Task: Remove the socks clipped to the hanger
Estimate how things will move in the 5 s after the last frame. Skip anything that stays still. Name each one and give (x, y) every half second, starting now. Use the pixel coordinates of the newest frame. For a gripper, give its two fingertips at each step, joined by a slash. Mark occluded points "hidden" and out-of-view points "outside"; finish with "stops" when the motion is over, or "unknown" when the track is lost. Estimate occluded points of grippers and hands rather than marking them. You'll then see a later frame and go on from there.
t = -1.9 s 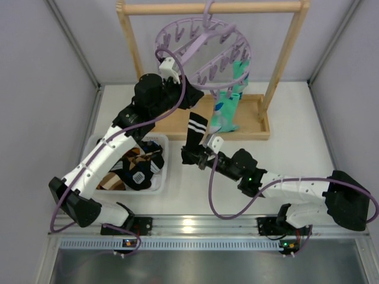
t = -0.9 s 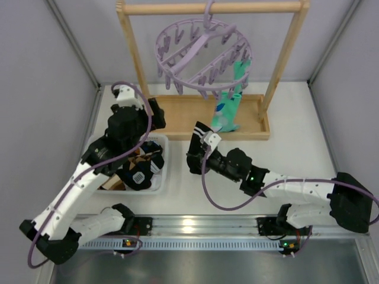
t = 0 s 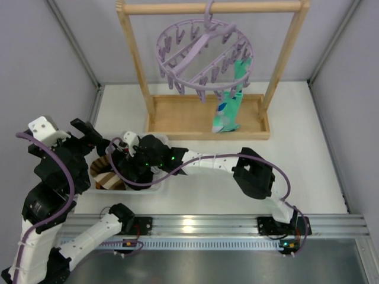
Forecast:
black sock with white stripes: (121, 164) (130, 164) stops
teal patterned sock: (226, 112) (226, 113) (225, 113) (224, 113) (221, 114) (202, 122) (186, 117) (175, 119) (176, 120) (173, 126) hidden
teal patterned sock: (239, 92) (238, 92) (238, 92) (238, 92) (238, 92) (240, 90) (237, 100) (238, 113) stops
robot's left gripper: (62, 137)/(88, 122) (86, 133)/(112, 124) (118, 136)/(143, 134) (131, 140)/(154, 142) (128, 133)/(151, 134) (130, 105)/(154, 102) (155, 87)/(180, 88) (162, 85)/(189, 91) (168, 88)/(192, 92) (171, 91)/(192, 95) (173, 94)/(188, 97)
robot's right gripper: (121, 175)/(131, 158) (160, 147)/(176, 128) (233, 132)/(253, 125) (221, 127)/(231, 115) (218, 123)/(218, 123) (200, 115)/(200, 114) (182, 131)/(183, 131) (177, 132)/(177, 132) (176, 132)/(176, 132) (171, 132)/(171, 132) (169, 134)/(169, 134)

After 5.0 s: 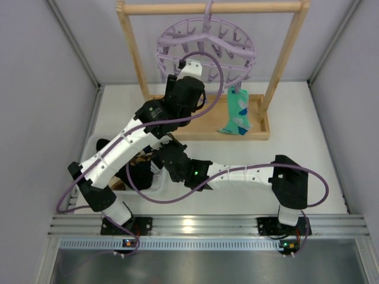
teal patterned sock: hidden (171, 131) (192, 153) (189, 150) (140, 150) (130, 160) (132, 162) stops
robot's left gripper: (173, 94)/(188, 97) (177, 94)/(183, 95) (164, 96)/(184, 99) (106, 113)/(134, 107) (78, 121)/(104, 112) (82, 122)/(108, 114) (84, 123)/(110, 116) (93, 125)/(120, 120) (116, 127)/(142, 126) (120, 128)/(146, 129) (127, 126)/(153, 127)
robot's right gripper: (169, 134)/(169, 134) (168, 139)/(168, 138) (185, 153)/(185, 153) (182, 143)/(183, 143) (127, 133)/(128, 133) (128, 166)/(128, 166) (121, 166)/(129, 152) (174, 146)/(189, 130) (238, 124)/(259, 118) (234, 125)/(243, 118) (233, 119)/(233, 119)

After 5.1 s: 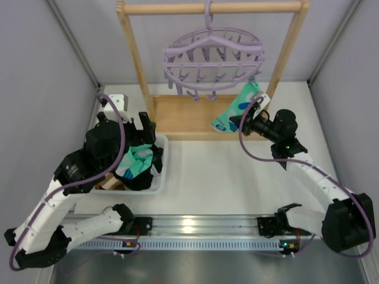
purple round clip hanger: (213, 59) (206, 58) (206, 57) (210, 57) (206, 56) (210, 57) (211, 56) (205, 55) (212, 56) (204, 56) (211, 57)
teal patterned sock: (237, 110) (213, 126) (195, 129) (186, 128) (185, 132) (181, 138) (181, 140) (183, 148) (195, 161) (206, 147) (174, 140)
robot's left gripper: (128, 123)/(154, 123) (146, 90)/(173, 89) (171, 80)/(200, 84) (170, 86)/(196, 89) (176, 95)/(199, 100) (191, 93)/(210, 97) (192, 93)/(208, 96) (197, 93)/(203, 95) (195, 92)/(206, 94) (147, 110)/(172, 110) (89, 134)/(114, 126)
robot's right gripper: (230, 117)/(230, 117) (212, 127)/(213, 126) (185, 140)/(185, 139) (178, 139)/(179, 139) (182, 144)/(183, 143) (178, 147)/(178, 146) (176, 149)/(176, 148) (177, 150)/(178, 150) (186, 159)/(186, 158) (206, 143)/(207, 143) (167, 130)/(168, 129)

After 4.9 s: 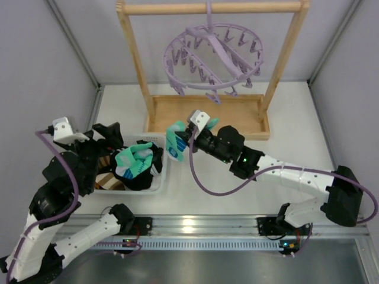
purple round clip hanger: (213, 57) (202, 57) (212, 57) (203, 57) (210, 57) (205, 58) (210, 57) (206, 59) (209, 57) stops
teal patterned sock: (184, 137) (133, 153) (129, 156) (130, 156) (129, 157) (132, 157) (138, 155) stops
robot's left gripper: (93, 130)/(118, 123) (79, 143)/(103, 131) (84, 144)/(107, 133) (85, 144)/(108, 133) (80, 148)/(101, 134) (82, 148)/(104, 134) (105, 134)/(128, 127) (108, 141)/(131, 137) (110, 146)/(132, 142) stops
robot's right gripper: (175, 132)/(176, 131) (126, 162)/(126, 162) (124, 177)/(126, 174) (127, 177)/(133, 164) (132, 167)/(135, 158) (136, 155)/(143, 144) (210, 128)/(233, 120) (263, 134)/(290, 134) (285, 139)/(314, 141) (284, 142)/(313, 144) (280, 144)/(308, 144)

